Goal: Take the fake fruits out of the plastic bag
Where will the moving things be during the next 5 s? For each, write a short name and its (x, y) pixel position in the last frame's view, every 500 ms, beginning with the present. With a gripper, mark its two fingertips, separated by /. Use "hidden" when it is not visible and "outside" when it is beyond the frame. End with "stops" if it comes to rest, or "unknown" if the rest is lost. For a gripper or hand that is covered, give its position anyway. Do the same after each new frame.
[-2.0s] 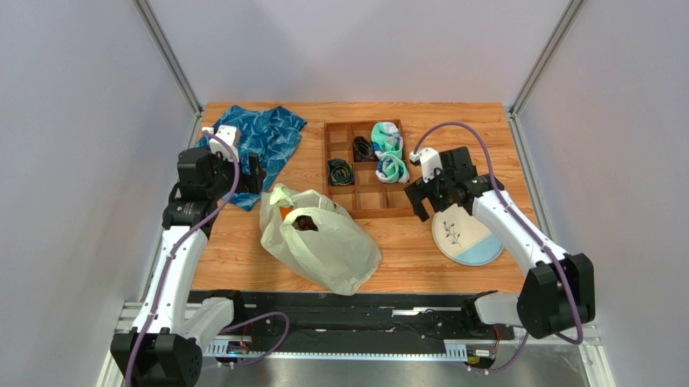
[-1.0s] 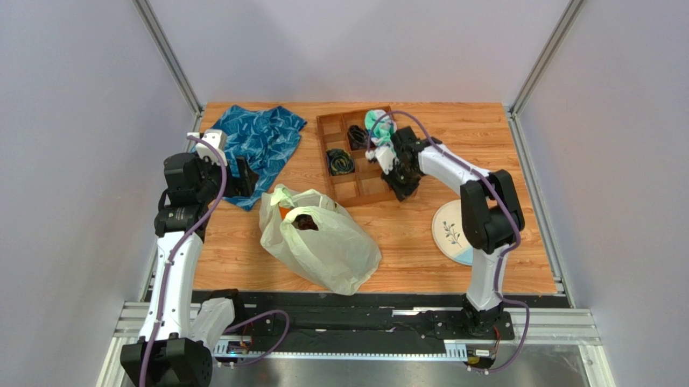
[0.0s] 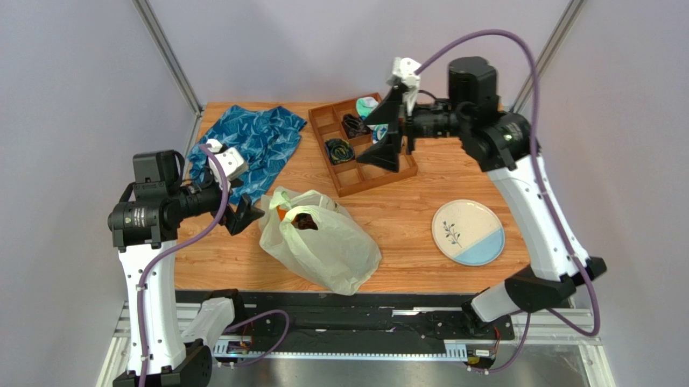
pale green plastic bag: (319, 239) (319, 239) (319, 237) (320, 229) (321, 224) (317, 224) (314, 200) (312, 201) (309, 226) stops
bunch of red-yellow lychees: hidden hidden hidden hidden (328, 228) hidden hidden (319, 205) (320, 234) stops
yellow banana: hidden hidden hidden hidden hidden hidden hidden (297, 202) (297, 233) stops
orange fruit: (290, 216) (290, 216) (293, 217) (297, 212) (299, 207) (291, 210) (295, 202) (278, 200) hidden hidden hidden
robot's left gripper: (244, 184)/(264, 211) (271, 203)/(281, 231) (274, 200)/(279, 207) (273, 155)/(273, 155) (272, 177)/(272, 177) (273, 186)/(273, 186) (263, 153)/(263, 153) (252, 178)/(252, 178) (280, 222)/(280, 222) (262, 208)/(262, 208) (266, 216)/(266, 216)
robot's right gripper: (358, 157)/(365, 122) (316, 211)/(311, 171) (309, 202)/(306, 184) (311, 111)/(311, 111) (332, 187)/(337, 168) (327, 229)/(336, 198) (331, 152)/(331, 152) (339, 172)/(340, 171) (334, 187)/(339, 168) (336, 257)/(336, 256) (332, 234)/(332, 226)

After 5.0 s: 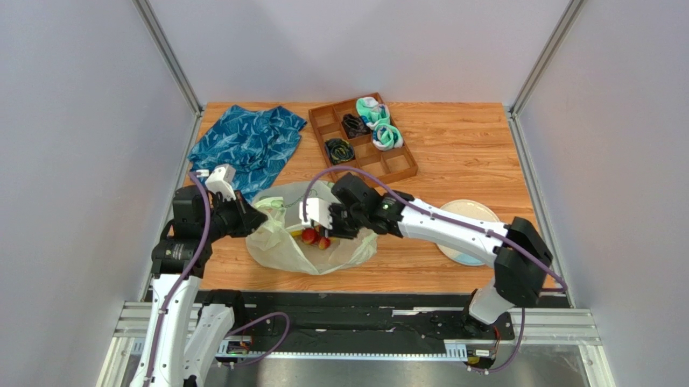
bunch of red-yellow lychees: (319, 235) (320, 223) (320, 222) (318, 221) (322, 223) (325, 223) (327, 198) (441, 140) (494, 230) (486, 226) (484, 225)
robot's left gripper: (266, 216)/(266, 216) (260, 194)/(260, 194) (260, 189)/(260, 189) (256, 188)/(256, 188) (254, 188)/(254, 188) (257, 187)/(257, 187) (258, 180)/(258, 180) (259, 180)/(259, 180) (262, 179)/(262, 179) (262, 185)/(262, 185) (263, 187)/(263, 187)
robot's right gripper: (332, 234)/(332, 225) (318, 194)/(321, 184) (314, 202)/(320, 193) (315, 202)/(326, 189) (322, 215)/(333, 203) (320, 216)/(321, 214) (316, 182)/(317, 180) (444, 133)/(446, 131) (488, 215)/(490, 213) (474, 211)/(476, 207) (414, 155)/(435, 129)

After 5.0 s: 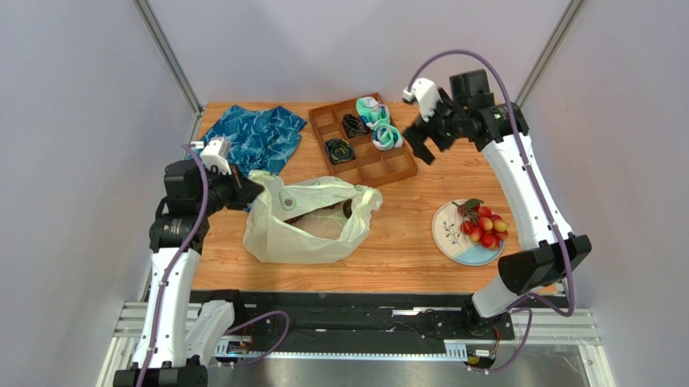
pale green plastic bag: (308, 219) (308, 219) (307, 230) (304, 237) (311, 191) (321, 226) (325, 232) (323, 226) stops
yellow banana: hidden hidden (306, 242) (301, 252) hidden (305, 230) hidden (313, 226) hidden (310, 206) (370, 178)
robot's left gripper: (263, 187)/(263, 187) (256, 185)/(256, 185) (265, 210)/(265, 210) (264, 219)/(264, 219) (258, 152)/(258, 152) (276, 233)/(276, 233) (270, 220)/(270, 220) (267, 218)/(267, 218) (265, 216)/(265, 216) (265, 205)/(265, 205) (264, 201)/(264, 201)
robot's right gripper: (414, 155)/(435, 129) (325, 201)/(325, 194) (347, 313)/(343, 303) (328, 240)/(328, 228) (350, 171)/(354, 160) (353, 247)/(353, 232) (336, 231)/(333, 218) (342, 224)/(333, 208) (337, 224)/(333, 218) (348, 216)/(344, 206) (367, 165)/(370, 156)

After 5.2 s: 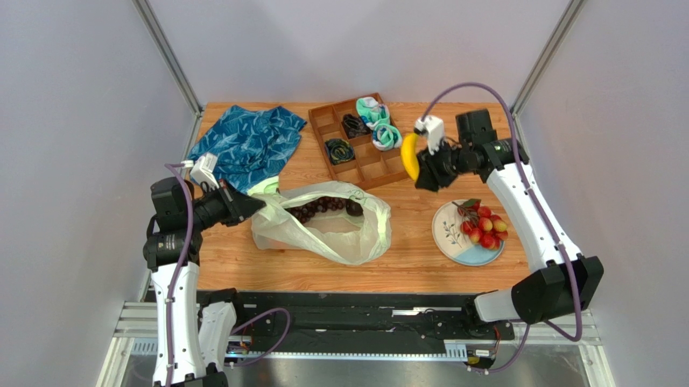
yellow banana: (410, 158) (427, 223) (443, 230) (445, 231) (445, 231) (445, 231) (445, 231) (445, 231) (445, 231) hidden hidden
bunch of dark purple grapes: (320, 210) (320, 210) (320, 210) (319, 210) (313, 212) (314, 214) hidden hidden (295, 210) (299, 211) (303, 213)
robot's left gripper: (264, 202)/(264, 202) (264, 202)/(264, 202) (263, 201)/(263, 201) (264, 204)/(264, 204) (264, 219)/(264, 219) (276, 243)/(276, 243) (274, 244)/(274, 244) (271, 236)/(271, 236) (273, 238)/(273, 238) (271, 224)/(271, 224) (274, 237)/(274, 237)
robot's right gripper: (416, 186)/(422, 180) (429, 235)/(436, 234) (430, 235)/(454, 236) (395, 221)/(410, 216) (334, 228)/(335, 219) (315, 231)/(316, 223) (297, 243)/(311, 225) (281, 254)/(298, 237) (301, 230)/(305, 226) (314, 212)/(319, 205) (285, 239)/(301, 223)

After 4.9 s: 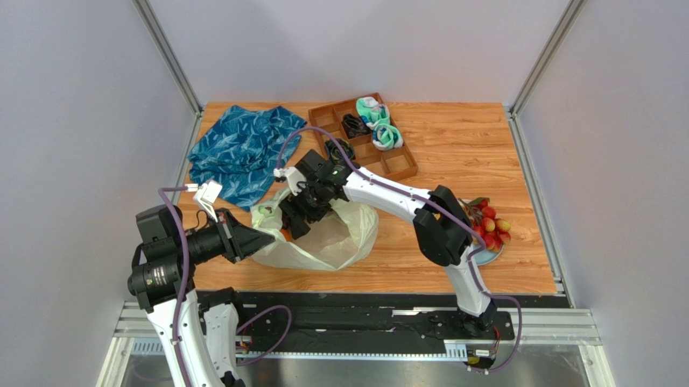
pale green plastic bag: (315, 230) (308, 233) (305, 231) (305, 214) (303, 222) (303, 225) (303, 226) (303, 226) (304, 228) (302, 219) (301, 213)
orange fruit: (285, 234) (282, 236) (286, 224) (339, 189) (450, 220) (460, 227) (460, 224) (460, 225) (460, 225) hidden (460, 225)
robot's left gripper: (274, 236)/(274, 236) (273, 237)/(273, 237) (273, 238)/(273, 238) (271, 226)/(271, 226) (271, 224)/(271, 224) (271, 222)/(271, 222) (271, 222)/(271, 222) (271, 223)/(271, 223) stops
robot's right gripper: (294, 237)/(309, 222) (268, 246)/(286, 229) (278, 242)/(290, 228) (326, 198)/(333, 180) (454, 241)/(465, 222) (461, 236)/(471, 218) (454, 234)/(469, 211) (385, 205)/(395, 176) (326, 241)/(325, 229) (334, 216)/(336, 204) (336, 220)/(337, 193)

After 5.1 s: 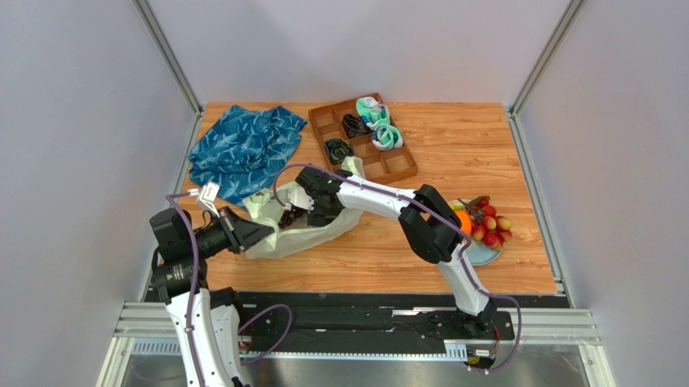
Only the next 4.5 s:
pale green plastic bag: (301, 212) (302, 210) (310, 226) (316, 229) (330, 235) (329, 218) (338, 224) (336, 227) (332, 233) (327, 231)
bunch of dark purple grapes: (295, 214) (297, 205) hidden hidden hidden hidden (310, 202) (307, 207) stops
robot's left gripper: (273, 228)/(273, 228) (273, 227)/(273, 227) (273, 227)/(273, 227) (273, 231)/(273, 231) (280, 250)/(280, 250) (260, 142)/(260, 142) (279, 244)/(279, 244) (270, 232)/(270, 232) stops
robot's right gripper: (339, 219)/(340, 192) (332, 211)/(333, 191) (313, 214)/(317, 194) (334, 229)/(344, 203) (349, 240)/(359, 209) (364, 163)/(382, 137) (377, 250)/(382, 218) (332, 210)/(334, 197) (322, 276)/(320, 268) (327, 237)/(327, 231)

